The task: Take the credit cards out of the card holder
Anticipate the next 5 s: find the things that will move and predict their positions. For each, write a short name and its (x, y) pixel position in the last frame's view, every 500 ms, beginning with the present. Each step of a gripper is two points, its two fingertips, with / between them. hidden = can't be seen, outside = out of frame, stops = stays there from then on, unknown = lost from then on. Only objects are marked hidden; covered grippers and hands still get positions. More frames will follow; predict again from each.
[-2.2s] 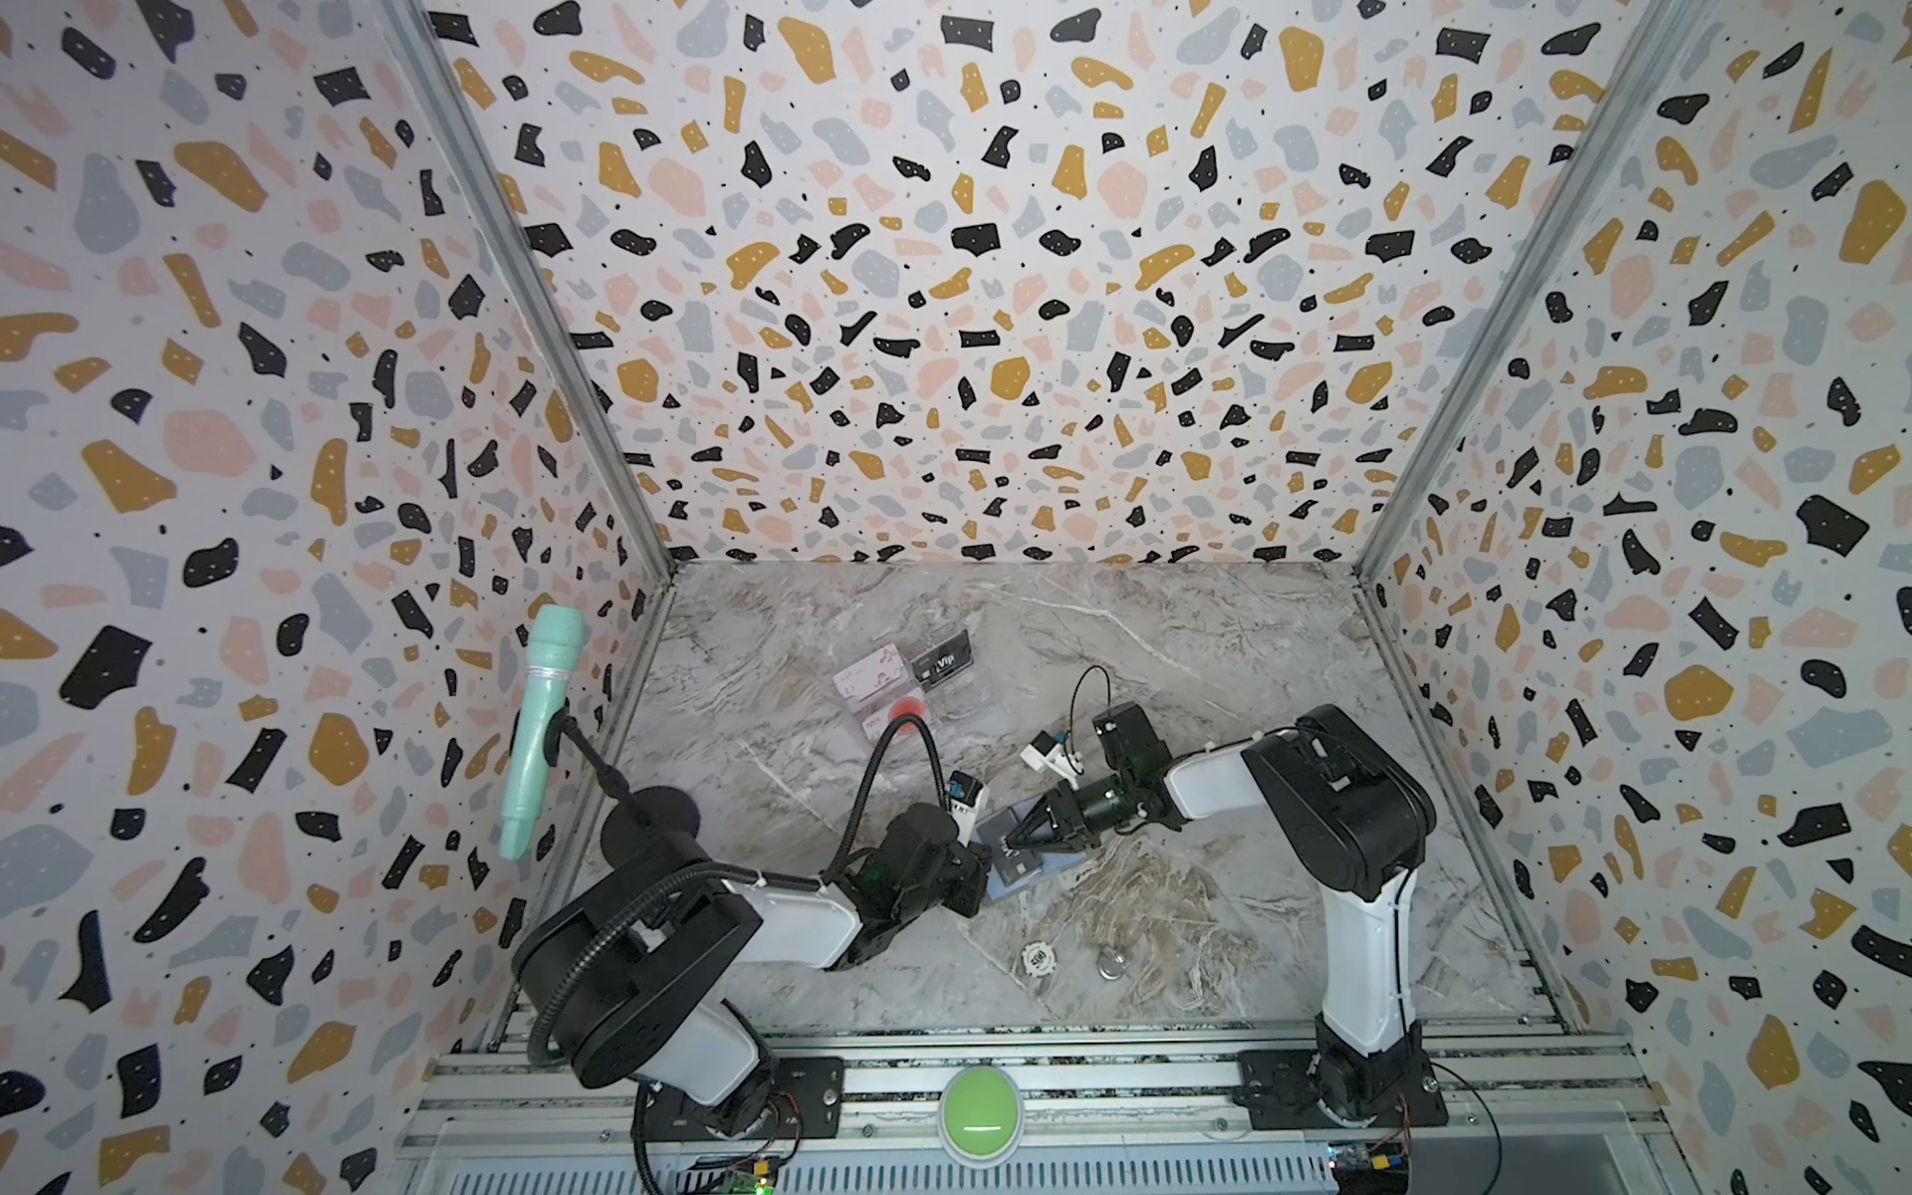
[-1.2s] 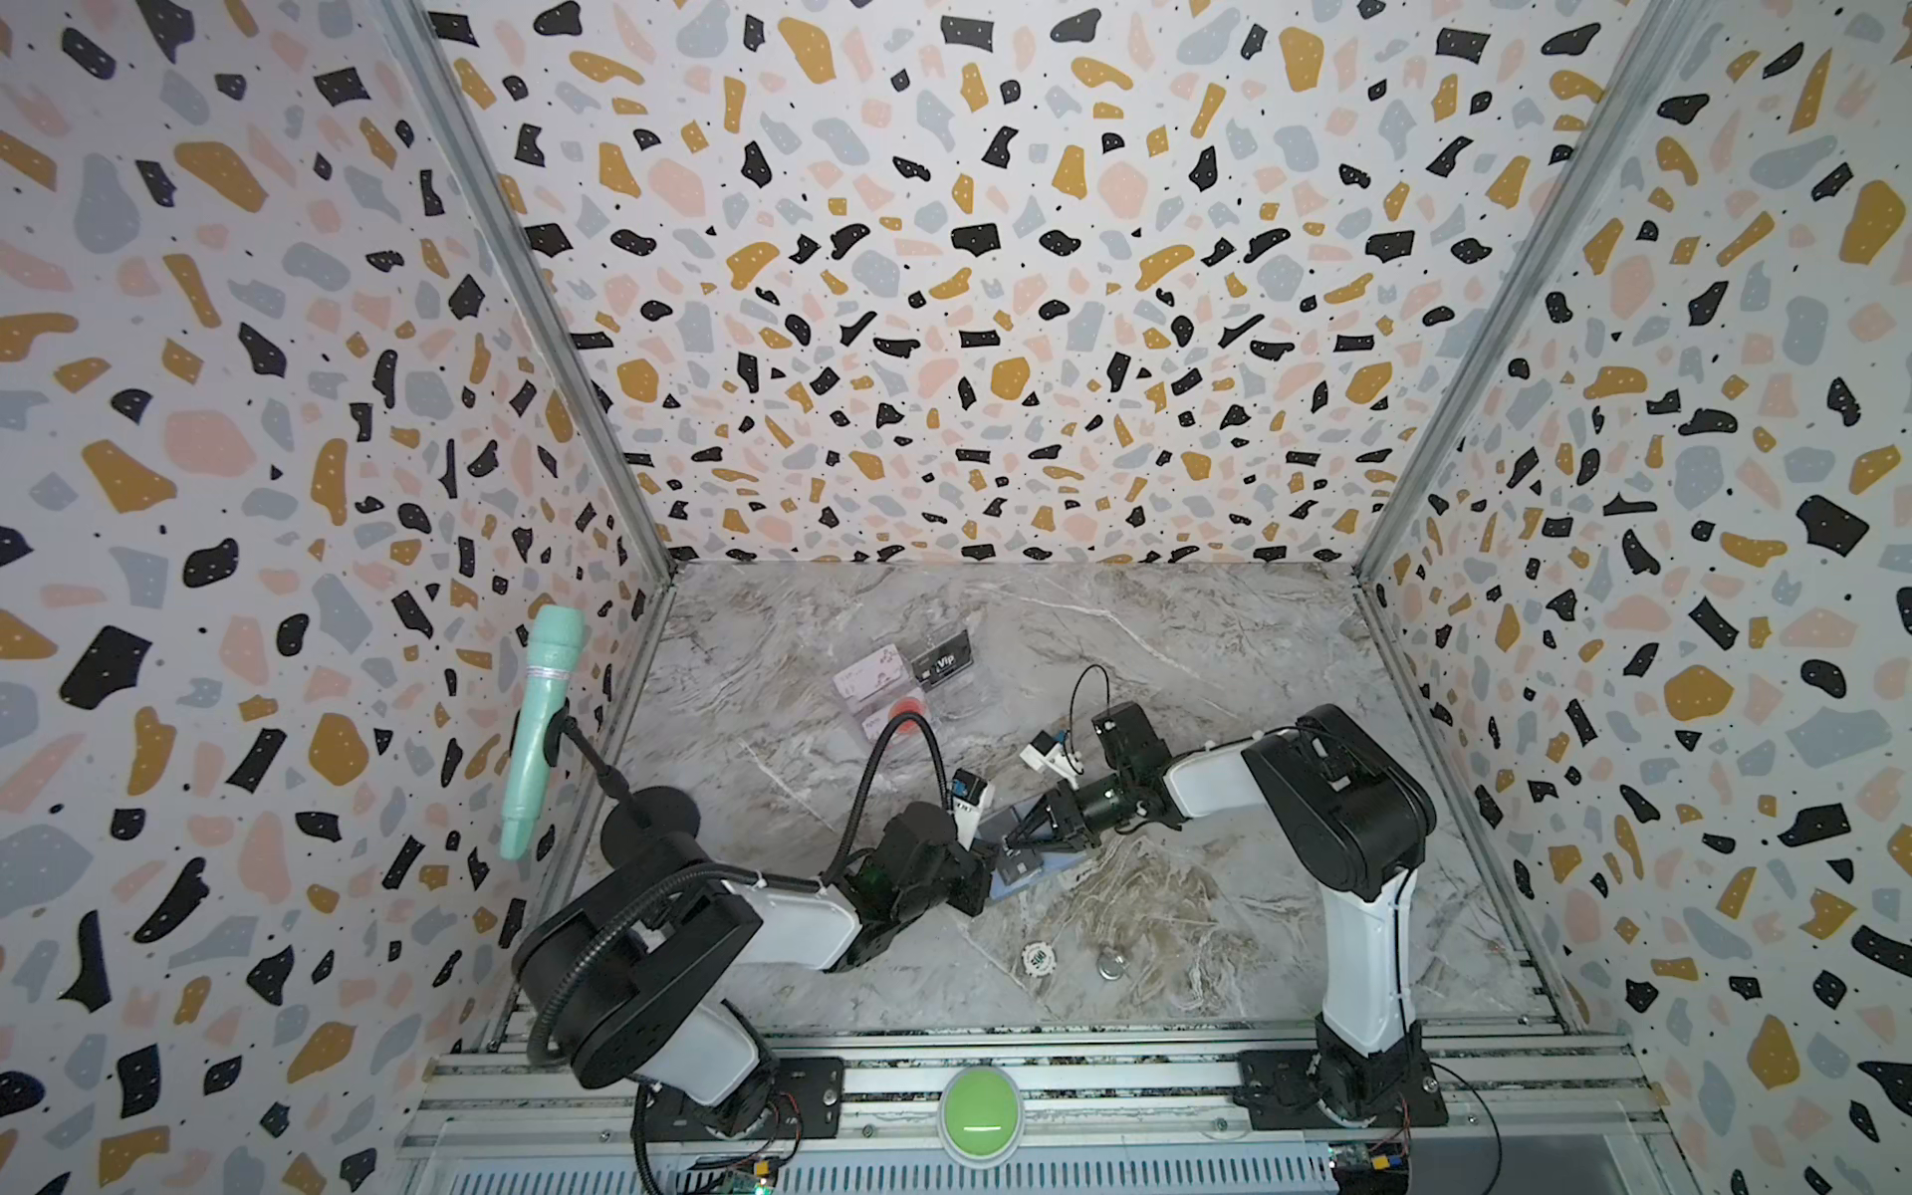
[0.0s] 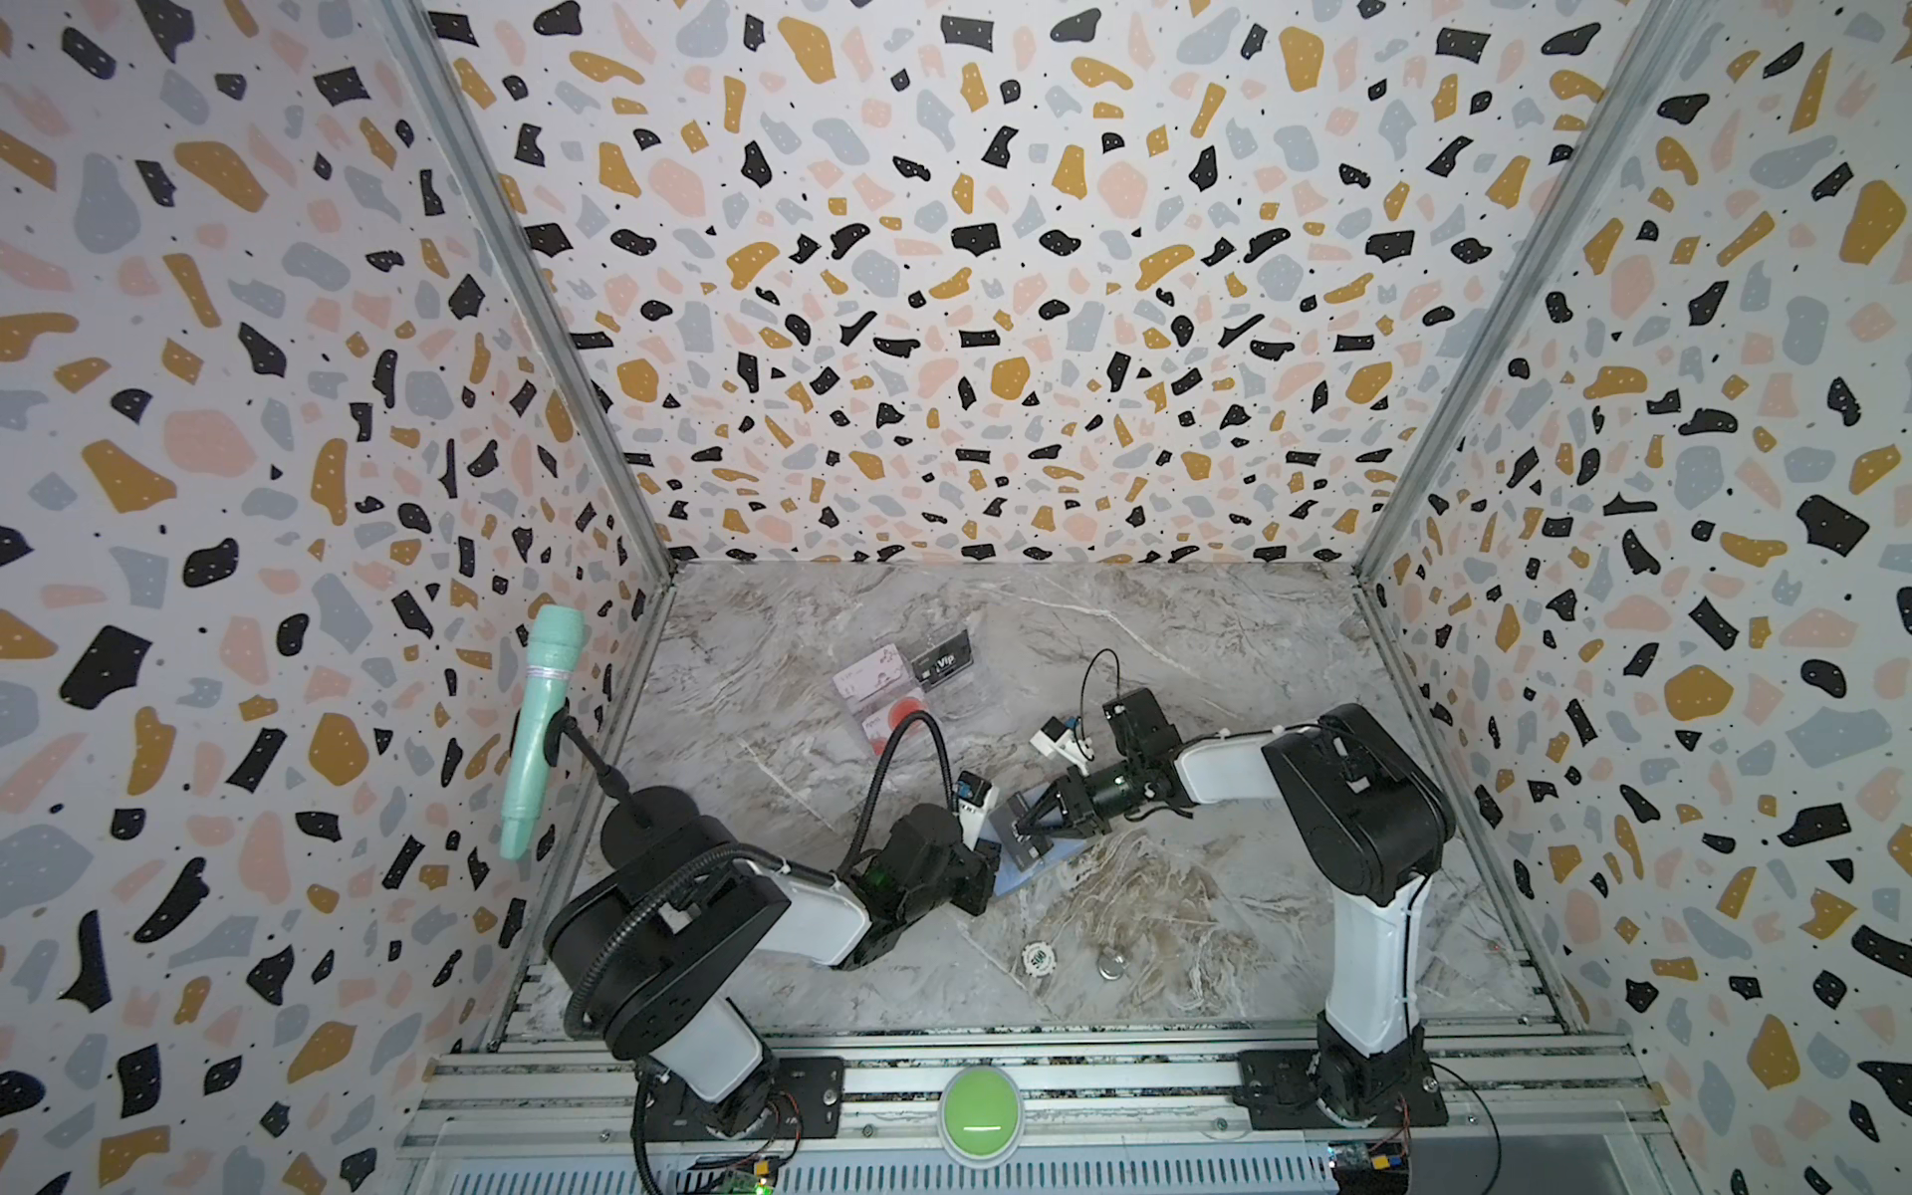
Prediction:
black credit card: (1019, 828) (1034, 811) (1049, 795) (1068, 756) (1072, 737) (1066, 736) (1060, 735) (1019, 702) (961, 666) (941, 654) (941, 654)
robot's left gripper: (997, 850)/(997, 850) (997, 850)/(997, 850) (997, 848)/(997, 848) (984, 839)/(998, 844) (1003, 771)/(1037, 791) (1031, 745)/(1048, 761) (1045, 753)/(1046, 753) (982, 634)/(982, 634) (953, 665)/(953, 665) (948, 652)/(948, 652) (959, 649)/(959, 649)
robot's right gripper: (1017, 830)/(1020, 832) (1029, 826)/(1029, 826) (1050, 799)/(1050, 799) (1070, 757)/(1070, 757) (1081, 744)/(1081, 744) (1072, 743)/(1072, 743) (1058, 753)/(1057, 750) (1078, 735)/(1098, 711) (1099, 772)/(1130, 748) stops

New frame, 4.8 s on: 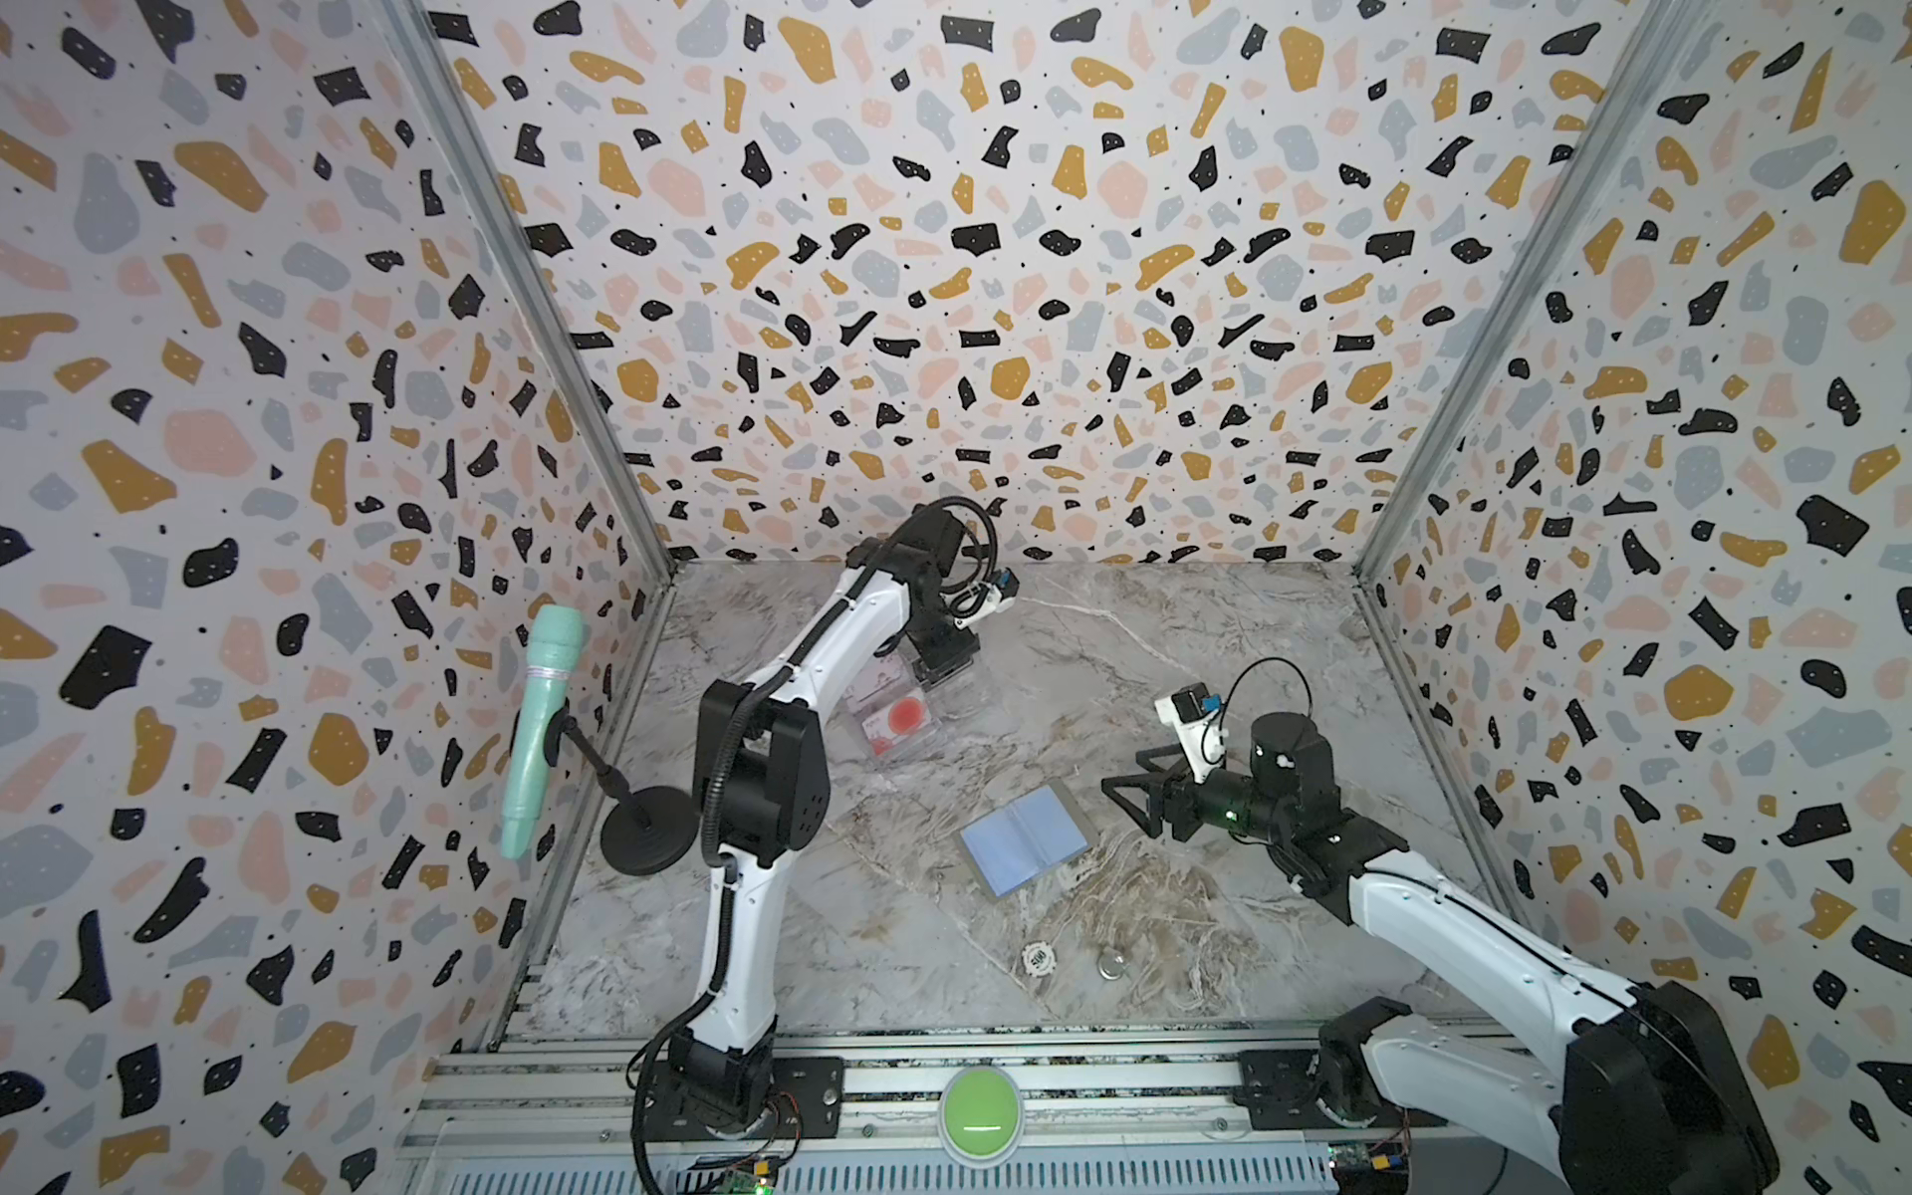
robot's left gripper: (960, 651)/(960, 651) (953, 644)/(953, 644) (950, 641)/(954, 648) (944, 627)/(957, 647) (943, 631)/(957, 656) (940, 631)/(955, 658) (929, 621)/(945, 645) (858, 653)/(903, 672) (733, 780)/(815, 772) (708, 770)/(788, 754) (706, 762)/(784, 742)
robot's right gripper: (1105, 783)/(1137, 759) (1105, 786)/(1137, 762) (1106, 785)/(1138, 762) (1125, 764)/(1163, 742) (1146, 746)/(1186, 727) (1144, 750)/(1184, 731) (1151, 744)/(1193, 727) (1246, 717)/(1317, 722) (1257, 736)/(1334, 743) (1245, 730)/(1319, 731) (1244, 731)/(1318, 733)

